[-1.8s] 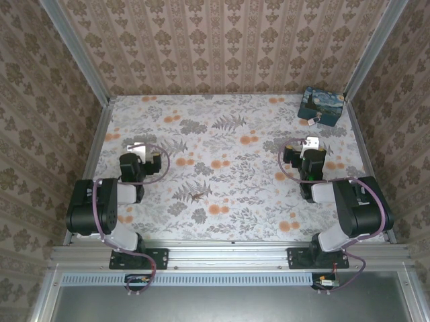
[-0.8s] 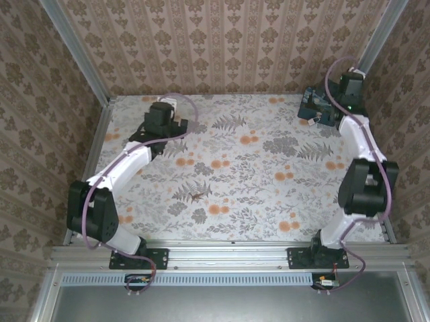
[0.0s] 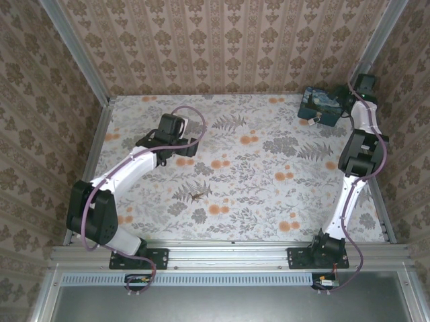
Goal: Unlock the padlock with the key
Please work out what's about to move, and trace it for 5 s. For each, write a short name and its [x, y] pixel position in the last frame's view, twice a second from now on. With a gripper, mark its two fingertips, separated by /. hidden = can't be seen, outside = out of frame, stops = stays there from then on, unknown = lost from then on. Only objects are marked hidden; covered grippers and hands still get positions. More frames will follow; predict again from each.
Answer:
blue Starry Night tin box: [321, 107] [315, 106] [300, 103] [270, 121] [239, 140] [227, 147] stops
small silver padlock: [312, 121] [308, 121] [297, 119] [268, 139] [239, 159] [227, 166] [227, 166] [227, 166] [227, 166] [227, 166] hidden
robot's left gripper: [169, 138]/[192, 144] [162, 134]/[186, 139] [156, 133]/[180, 137] [155, 132]/[179, 136] [171, 141]/[193, 142] [170, 162]/[190, 159] [142, 175]/[158, 164] [143, 178]/[159, 166] [141, 177]/[158, 167] [149, 181]/[167, 173] [172, 188]/[186, 178]
robot's right gripper: [334, 95]/[350, 108] [328, 100]/[341, 111] [310, 104]/[319, 110] [273, 124]/[282, 127] [246, 145]/[255, 147] [248, 147]/[260, 148] [199, 193]/[207, 187] [187, 197]/[194, 188] [190, 196]/[194, 190] [196, 192]/[198, 191] [201, 187]/[202, 186]

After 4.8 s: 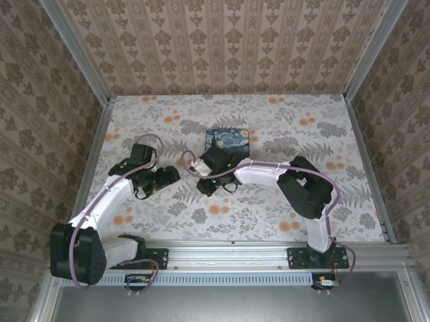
small keys on a ring: hidden [209, 188] [205, 187] [201, 182] [199, 180] hidden hidden hidden hidden [186, 194] [191, 188]
robot's left gripper: [160, 187]/[176, 179] [181, 181]/[189, 171] [195, 175]/[198, 167] [199, 175]/[200, 169] [197, 171]/[197, 170] [168, 180]/[170, 174] [167, 190]/[171, 183] [167, 192]/[171, 185] [166, 192]/[170, 186] [169, 193]/[174, 187] [174, 191]/[178, 186]
robot's right gripper: [200, 189]/[201, 188] [204, 180]/[205, 179] [201, 180]/[202, 179] [198, 175]/[199, 174] [195, 174]/[197, 173] [198, 183]/[203, 180] [186, 188]/[193, 185] [187, 192]/[192, 188] [186, 190]/[190, 188] [187, 188]/[189, 188] [192, 186]/[193, 186]

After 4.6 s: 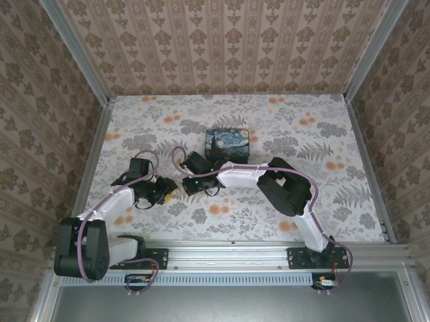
small keys on a ring: [186, 194] [193, 186] [197, 179] [198, 175] [198, 174] [201, 172] [225, 165] [238, 171] [241, 174] stops
robot's left gripper: [171, 195]/[176, 189] [179, 191]/[182, 185] [192, 181]/[193, 178] [197, 178]/[197, 175] [197, 175]/[198, 174] [192, 174]/[192, 174] [212, 176]/[212, 175] [233, 177]/[233, 177] stops
robot's right gripper: [187, 188]/[188, 187] [195, 184]/[195, 184] [198, 177]/[199, 177] [200, 173]/[200, 174] [199, 172]/[199, 172] [202, 174]/[206, 181] [225, 166]/[230, 168] [238, 170]/[242, 167] [241, 171]/[245, 169] [240, 170]/[241, 169] [240, 173]/[241, 173]

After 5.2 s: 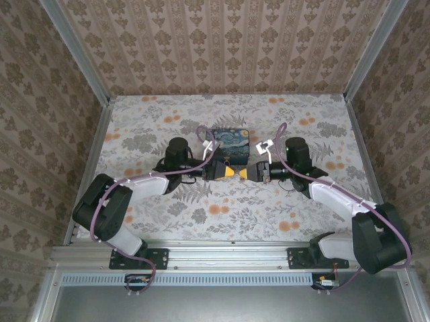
small keys on a ring: [239, 176] [239, 176] [239, 175] [237, 176] [236, 177] [236, 176] [234, 172] [241, 172] [259, 164] stops
robot's left gripper: [233, 174]/[233, 173] [232, 173]/[232, 173] [231, 172]/[232, 171] [229, 176]/[231, 175] [234, 176]/[234, 176] [235, 174]/[235, 174] [233, 171]/[233, 171] [219, 165]/[221, 163] [219, 175]/[233, 177] [220, 169]/[234, 171] [222, 168]/[234, 169]
robot's right gripper: [240, 173]/[241, 173] [240, 172]/[240, 171] [241, 172]/[241, 172] [241, 171]/[241, 171] [236, 174]/[236, 174] [235, 172]/[236, 172] [234, 169]/[234, 169] [241, 169]/[241, 169] [261, 163]/[261, 163] stops

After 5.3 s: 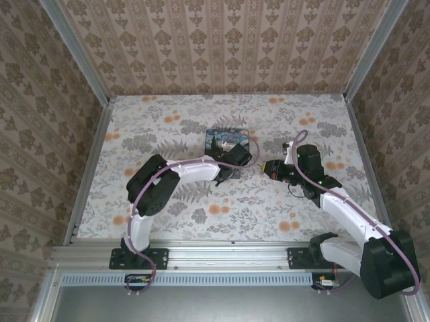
blue Starry Night tin box: [227, 147] [227, 147] [227, 148] [223, 156] [216, 171] [216, 175] [221, 167] [219, 165] [219, 169] stops
small silver padlock: hidden hidden hidden hidden hidden [214, 185] [219, 174] [218, 167] stops
small keys on a ring: [261, 167] [261, 167] [261, 167] [262, 167] [263, 164] [263, 164] [261, 165] [259, 166] [254, 171] [237, 189] [224, 191]
robot's left gripper: [223, 167]/[233, 169] [220, 167]/[231, 168] [223, 168]/[229, 169] [220, 170]/[226, 171] [208, 184]/[215, 185] [211, 187]/[218, 188] [216, 176]/[223, 176] [213, 170]/[222, 170] [208, 154]/[224, 155] [197, 142]/[212, 141] [206, 147]/[218, 144]
robot's right gripper: [263, 166]/[263, 166] [263, 166]/[263, 166] [263, 166]/[263, 166] [265, 167]/[265, 168] [266, 163]/[266, 163] [265, 163]/[265, 163] [263, 164]/[264, 164] [262, 164]/[262, 164] [258, 167]/[258, 167] [236, 188]/[236, 188] [223, 189]/[224, 189]

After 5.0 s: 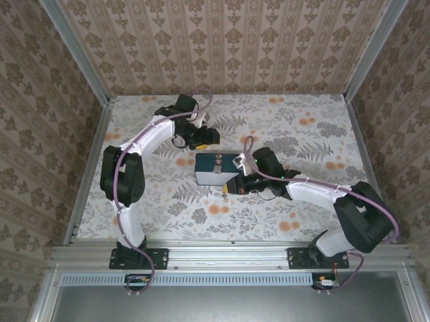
small silver padlock: [218, 166] [220, 167] [225, 169] [225, 169] [225, 169] [225, 169] [225, 169] [225, 169] [226, 168] [227, 167] [228, 165]
small keys on a ring: [224, 191] [229, 178] [235, 175] [233, 177] [232, 179] [233, 180] [233, 178] [233, 178] [233, 176] [234, 174] [235, 172]
robot's left gripper: [206, 147]/[218, 144] [208, 154]/[218, 150] [210, 158]/[220, 153] [212, 152]/[224, 152] [209, 155]/[221, 154] [208, 156]/[220, 154] [208, 156]/[220, 154] [208, 157]/[220, 155] [207, 162]/[219, 159] [208, 163]/[220, 160] [210, 165]/[222, 162]
robot's right gripper: [224, 189]/[224, 189] [230, 173]/[230, 173] [240, 182]/[241, 182] [237, 176]/[238, 176] [233, 176]/[234, 176] [235, 178]/[235, 178] [235, 177]/[236, 177] [235, 176]/[235, 176] [235, 173]/[235, 173] stops

